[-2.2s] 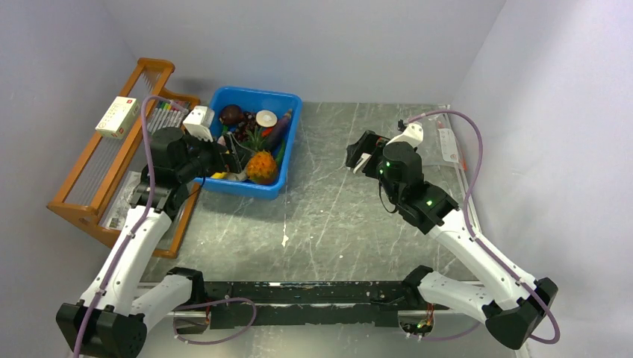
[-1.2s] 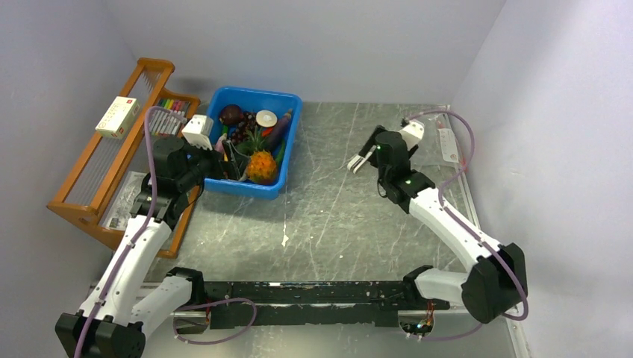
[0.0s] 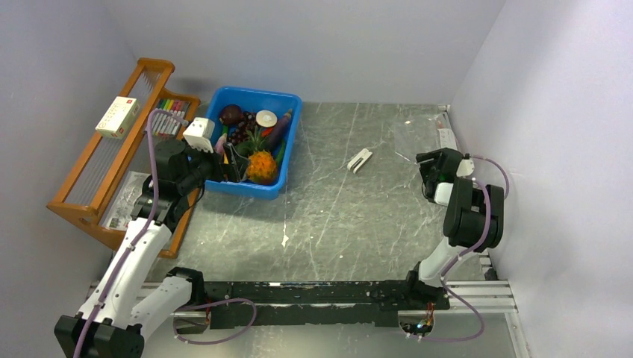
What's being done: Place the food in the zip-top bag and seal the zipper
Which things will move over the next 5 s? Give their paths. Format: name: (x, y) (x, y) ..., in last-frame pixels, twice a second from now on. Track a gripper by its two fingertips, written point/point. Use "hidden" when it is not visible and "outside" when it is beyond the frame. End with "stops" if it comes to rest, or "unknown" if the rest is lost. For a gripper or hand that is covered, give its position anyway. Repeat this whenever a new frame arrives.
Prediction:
clear zip-top bag with orange zipper: (427, 139) (427, 139) (427, 139) (421, 147) (410, 154) (378, 157) (325, 185) (311, 191) stops
robot's left gripper: (222, 155)/(249, 161) (223, 156)/(249, 162) (224, 156)/(249, 162) (231, 160)/(254, 167) (249, 154)/(269, 168) (279, 153)/(292, 180) (308, 169)/(320, 199) (309, 177)/(312, 182) (304, 180)/(304, 182) (301, 185)/(301, 187) (296, 188)/(297, 190)
robot's right gripper: (419, 155)/(424, 169) (419, 157)/(420, 160) (422, 155)/(422, 156) (413, 147)/(413, 148) (407, 141)/(408, 141) (376, 144)/(377, 144) (326, 170)/(326, 170) (317, 172)/(318, 172) (313, 172)/(320, 173) (337, 158)/(355, 155) (364, 156)/(376, 157)

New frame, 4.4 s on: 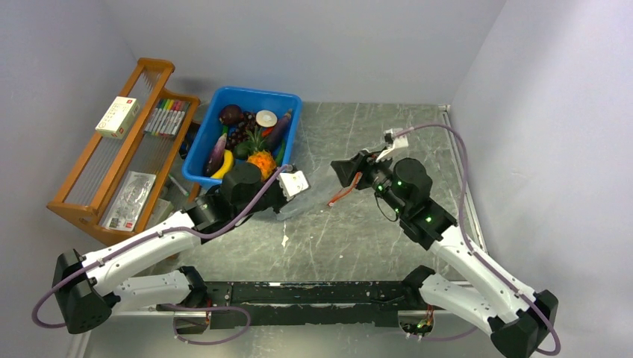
clear zip-top bag with orange zipper: (309, 194) (310, 193) (312, 192) (312, 191) (316, 183) (325, 171) (337, 155) (325, 168) (322, 173) stops
robot's left gripper: (301, 184)/(302, 186) (296, 188)/(297, 189) (294, 190)/(294, 192) (292, 193)/(293, 195) (287, 189)/(288, 192) (265, 154)/(287, 170) (264, 153)/(288, 166) (295, 163)/(318, 177) (306, 162)/(327, 176) (305, 170)/(308, 171) (300, 166)/(301, 166)
robot's right gripper: (333, 161)/(351, 158) (368, 151)/(381, 151) (348, 186)/(356, 184) (334, 182)/(340, 177) (333, 181)/(334, 181) (346, 167)/(346, 167) (363, 163)/(364, 163) (339, 176)/(339, 176) (328, 179)/(328, 179) (325, 179)/(326, 179) (336, 173)/(337, 173)

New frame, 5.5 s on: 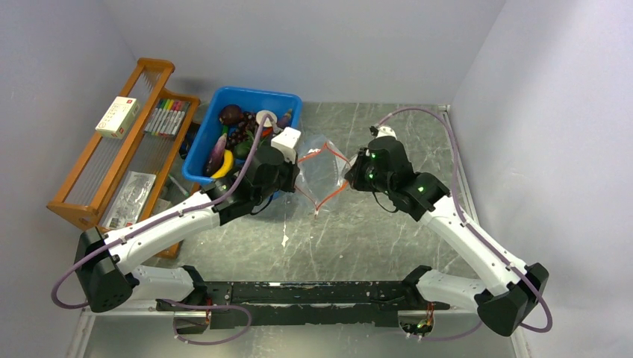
clear zip-top bag with orange zipper: (322, 172) (321, 177) (323, 182) (328, 185) (333, 181) (339, 174) (340, 177) (336, 177) (332, 176) stops
robot's left gripper: (297, 168)/(299, 169) (304, 174)/(306, 174) (312, 180)/(313, 180) (301, 177)/(302, 177) (298, 174)/(315, 180) (280, 152)/(306, 161) (245, 144)/(275, 144) (241, 157)/(268, 154) (249, 162)/(273, 158) stops
robot's right gripper: (347, 175)/(347, 175) (338, 175)/(340, 176) (334, 186)/(340, 187) (345, 177)/(346, 177) (345, 176)/(346, 176) (358, 167)/(359, 167) (354, 173)/(354, 174) (349, 172)/(350, 172) stops

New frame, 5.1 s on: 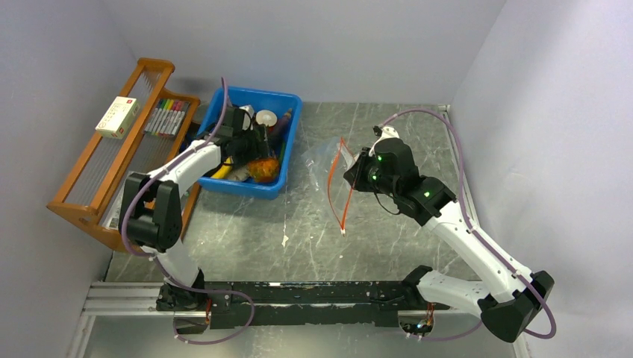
clear zip-top bag with orange zipper: (330, 178) (323, 181) (317, 185) (313, 185) (316, 184) (320, 194) (323, 198) (325, 200) (324, 199) (322, 188) (324, 174)
toy pineapple: (262, 160) (267, 150) (272, 141) (301, 152) (311, 160) (310, 163) (310, 170) (312, 174) (314, 176) (308, 197) (295, 248)
robot's left gripper: (250, 159)/(272, 156) (245, 144)/(267, 142) (256, 139)/(273, 143) (290, 144)/(295, 159) (299, 152)/(306, 168) (285, 145)/(296, 155) (302, 157)/(311, 168) (312, 160)/(317, 166) (312, 165)/(317, 169) (306, 158)/(312, 165) (294, 153)/(304, 158)
robot's right gripper: (345, 174)/(346, 174) (339, 180)/(340, 180) (330, 180)/(330, 181) (319, 175)/(319, 175) (319, 169)/(320, 170) (318, 171)/(319, 172) (318, 179)/(318, 179) (319, 181)/(320, 182) (321, 183)/(321, 183) (324, 175)/(324, 175) (328, 170)/(329, 171)

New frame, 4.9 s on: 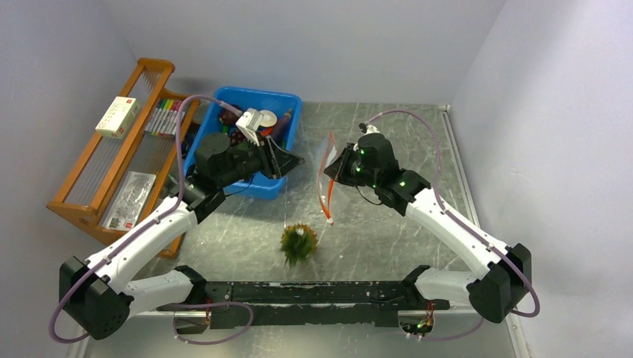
clear zip-top bag with orange zipper: (323, 174) (332, 170) (336, 173) (338, 175) (331, 174) (322, 170) (319, 172) (320, 180) (318, 183) (314, 184) (313, 185)
toy pineapple: (299, 243) (273, 278) (273, 277) (273, 277) (274, 250) (275, 187) (281, 160) (291, 162) (288, 161) (278, 157) (277, 159)
robot's left gripper: (296, 155)/(303, 158) (269, 166)/(291, 173) (261, 237)/(288, 242) (258, 271)/(288, 276) (266, 262)/(286, 265) (280, 197)/(301, 200) (273, 150)/(290, 152) (287, 161)/(297, 164) (269, 155)/(287, 156) (263, 155)/(282, 157) (268, 152)/(285, 156)
robot's right gripper: (326, 170)/(327, 170) (340, 169)/(341, 169) (344, 173)/(345, 173) (349, 174)/(349, 174) (345, 179)/(345, 179) (335, 162)/(336, 162) (334, 171)/(335, 171) (318, 173)/(319, 174) (313, 173)/(313, 174) (307, 169)/(308, 169) (307, 173)/(308, 173)

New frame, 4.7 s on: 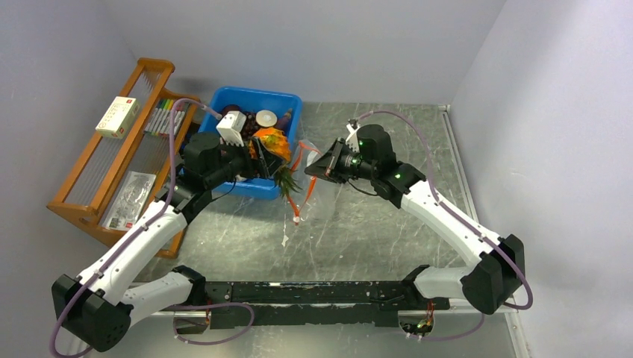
clear zip-top bag with orange zipper: (313, 185) (313, 185) (313, 185) (313, 183) (312, 182) (311, 190) (312, 196) (318, 200) (324, 204) (330, 208) (319, 194)
toy pineapple: (274, 155) (281, 162) (285, 166) (278, 160) (272, 156) (278, 172) (283, 185) (287, 187) (290, 189) (294, 191) (277, 167)
robot's left gripper: (263, 156)/(282, 159) (274, 151)/(287, 157) (277, 163)/(289, 171) (267, 155)/(284, 162) (261, 154)/(280, 159) (270, 175)/(287, 181) (273, 183)/(288, 190) (276, 184)/(291, 190) (285, 193)/(297, 198) (289, 188)/(297, 195) (261, 153)/(276, 163)
robot's right gripper: (306, 170)/(307, 170) (309, 172)/(309, 172) (306, 172)/(307, 172) (302, 174)/(303, 174) (296, 173)/(296, 173) (298, 169)/(299, 169) (301, 166)/(302, 166) (310, 174)/(310, 174) (316, 178)/(317, 178) (315, 174)/(316, 174) (310, 178)/(310, 178)

